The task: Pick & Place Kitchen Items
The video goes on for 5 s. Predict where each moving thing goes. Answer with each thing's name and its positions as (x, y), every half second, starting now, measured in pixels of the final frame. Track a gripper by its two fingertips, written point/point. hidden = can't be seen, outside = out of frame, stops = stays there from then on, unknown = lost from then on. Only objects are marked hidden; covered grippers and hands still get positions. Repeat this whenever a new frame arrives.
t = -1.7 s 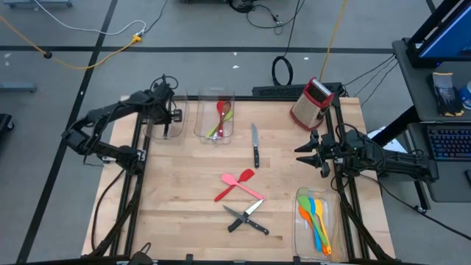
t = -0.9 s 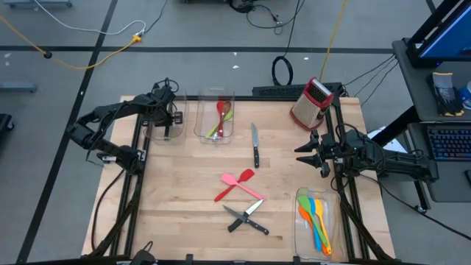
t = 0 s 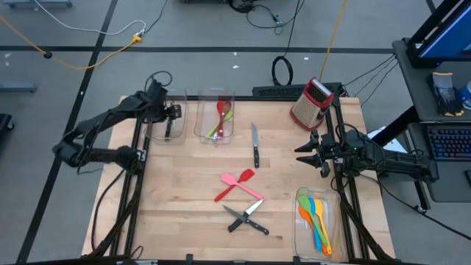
robot's left gripper: (167, 119)/(176, 118) (176, 121)/(183, 118) (198, 131)/(202, 130) (221, 159)/(223, 161) (230, 184)/(236, 186) (237, 180)/(245, 187) (247, 182)/(247, 194) (247, 186)/(245, 197) (244, 182)/(241, 193) (243, 185)/(241, 192) (243, 186)/(243, 187)

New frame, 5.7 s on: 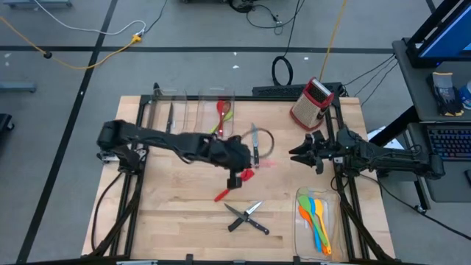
pink silicone spoon: (249, 164) (249, 167) (248, 170) (251, 166) (255, 164) (258, 161) (262, 155) (269, 157) (282, 161) (296, 174) (313, 193)
robot's left gripper: (251, 167)/(251, 167) (252, 166)/(252, 166) (251, 166)/(251, 166) (253, 162)/(253, 162) (259, 160)/(259, 160) (263, 158)/(263, 158) (263, 153)/(264, 153) (266, 135)/(270, 134) (259, 108)/(264, 109) (257, 106)/(261, 110) (256, 114)/(260, 120)
robot's right gripper: (290, 158)/(289, 153) (298, 148)/(295, 141) (287, 152)/(285, 143) (269, 155)/(269, 146) (260, 155)/(261, 147) (261, 152)/(262, 146) (265, 149)/(265, 148) (268, 155)/(268, 154) (284, 164)/(284, 163) (300, 185)/(300, 184) (318, 204)/(319, 204)

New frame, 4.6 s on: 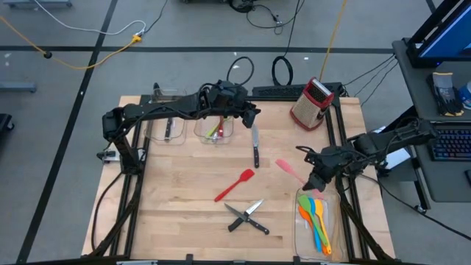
pink silicone spoon: (298, 177) (317, 197) (322, 213) (315, 216) (309, 218) stops
robot's left gripper: (256, 106)/(260, 111) (257, 116)/(261, 122) (260, 123)/(262, 130) (262, 129)/(264, 136) (263, 134)/(265, 141) (263, 133)/(265, 140) (256, 142)/(257, 149) (243, 166)/(243, 174) (235, 170)/(238, 178) (236, 177)/(239, 184) (234, 179)/(238, 185)
robot's right gripper: (303, 189)/(303, 189) (321, 207)/(322, 207) (324, 225)/(325, 225) (319, 221)/(321, 221) (316, 223)/(319, 223) (322, 234)/(326, 233) (315, 234)/(315, 234) (307, 212)/(307, 212) (307, 191)/(307, 191) (305, 176)/(305, 176) (304, 166)/(304, 166)

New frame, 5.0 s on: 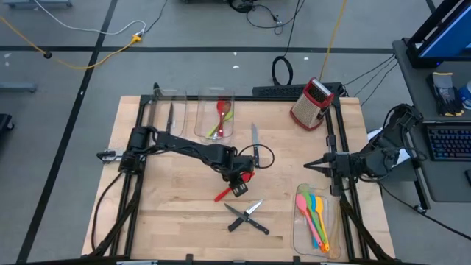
red silicone spatula: (236, 184) (236, 184) (236, 183) (235, 183) (240, 180) (248, 175) (265, 169) (275, 159) stops
robot's left gripper: (234, 179)/(238, 185) (238, 177)/(244, 185) (236, 178)/(242, 188) (234, 180)/(236, 184) (237, 179)/(238, 179) (248, 172)/(248, 172) (269, 166)/(269, 166) (279, 155)/(279, 155) stops
robot's right gripper: (304, 166)/(304, 166) (304, 165)/(304, 164) (304, 165)/(304, 164) (304, 165)/(304, 164) (304, 165)/(304, 164) (304, 165)/(304, 164) (304, 165)/(304, 165) (298, 171)/(298, 170) (284, 174)/(283, 166) (270, 175)/(267, 161) (267, 169)/(265, 157)

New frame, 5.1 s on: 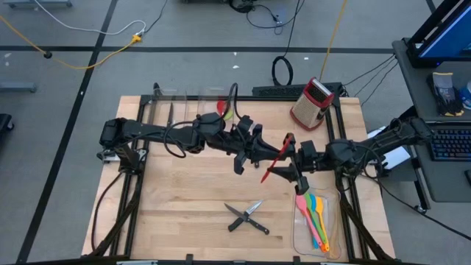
red silicone spatula: (277, 159) (282, 155) (287, 151) (296, 168) (307, 189) (318, 209) (318, 216) (316, 219) (310, 220) (304, 221) (305, 222)
robot's left gripper: (280, 155)/(280, 156) (280, 156)/(280, 156) (281, 151)/(280, 154) (278, 145)/(278, 150) (275, 151)/(276, 156) (276, 153)/(276, 160) (276, 157)/(276, 163) (274, 163)/(274, 170) (274, 166)/(273, 173) (273, 170)/(272, 176) (261, 189)/(260, 196)
robot's right gripper: (267, 167)/(265, 157) (266, 164)/(265, 162) (270, 160)/(270, 159) (288, 168)/(288, 168) (308, 208)/(308, 208) (321, 222)/(322, 222) (320, 225)/(321, 225) (316, 229)/(317, 228) (313, 229)/(314, 228) (314, 230)/(318, 228) (320, 233)/(320, 233)

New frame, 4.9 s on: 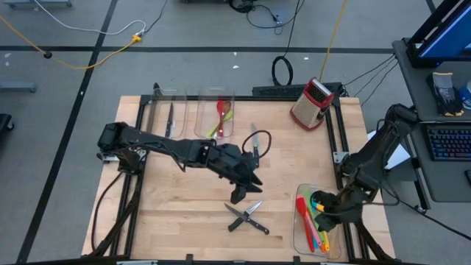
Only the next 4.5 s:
robot's left gripper: (262, 185)/(262, 192) (260, 189)/(262, 195) (257, 193)/(261, 197) (259, 174)/(263, 178) (261, 159)/(266, 162) (268, 152)/(273, 155) (252, 149)/(254, 156) (215, 148)/(216, 154) (194, 145)/(194, 151) (193, 147)/(193, 153)
robot's right gripper: (319, 232)/(319, 231) (312, 226)/(312, 226) (302, 207)/(302, 207) (293, 192)/(293, 192) (304, 178)/(304, 178) (305, 176)/(305, 176) (283, 166)/(283, 166) (261, 152)/(261, 152) (256, 147)/(257, 147) (253, 153)/(258, 149)

